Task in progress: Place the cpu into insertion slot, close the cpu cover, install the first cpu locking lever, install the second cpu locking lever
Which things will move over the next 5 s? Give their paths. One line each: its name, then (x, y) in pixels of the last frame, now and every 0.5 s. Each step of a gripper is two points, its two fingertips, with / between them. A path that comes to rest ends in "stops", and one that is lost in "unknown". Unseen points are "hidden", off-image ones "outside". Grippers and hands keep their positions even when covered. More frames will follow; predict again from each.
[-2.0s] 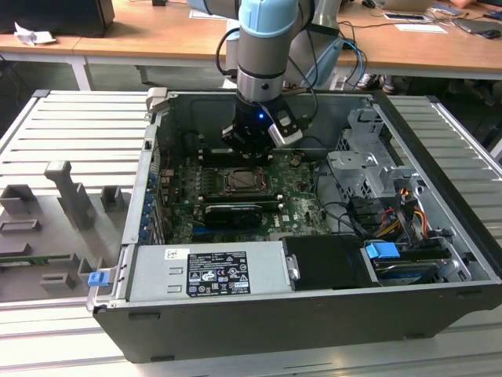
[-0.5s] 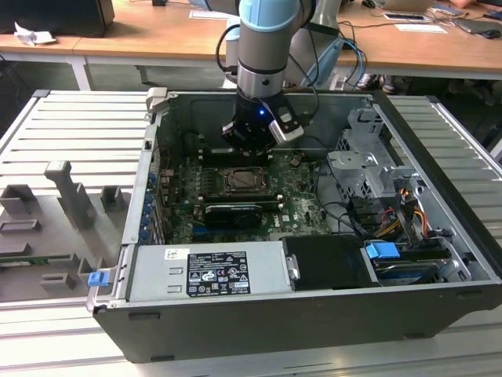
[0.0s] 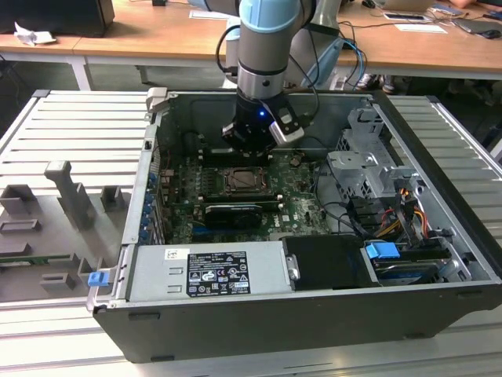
gripper: (254, 174)/(254, 174) (255, 175)/(254, 175) (255, 176)/(254, 176) (255, 175)/(255, 175) (256, 176)/(256, 176) (256, 178)/(256, 178) (256, 177)/(256, 177) (257, 176)/(256, 176) (258, 181)/(257, 181) stops

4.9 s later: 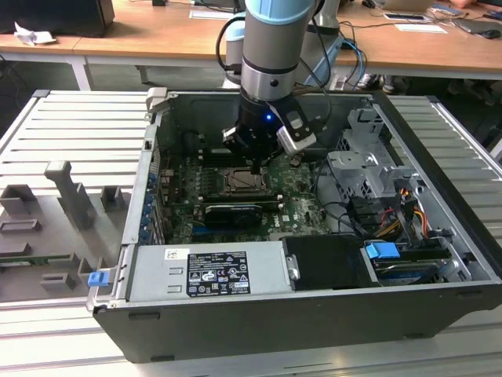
second metal CPU locking lever: (246, 182) (246, 182) (246, 182) (246, 182) (245, 184) (245, 186) (245, 187) (244, 189) (244, 190) stops
gripper: (259, 183)/(259, 183) (259, 185)/(259, 185) (260, 189)/(260, 189) (261, 194)/(261, 194) (259, 194)/(259, 194) (248, 197)/(248, 197) (241, 203)/(241, 203) (235, 204)/(234, 204) (232, 205)/(232, 205) stops

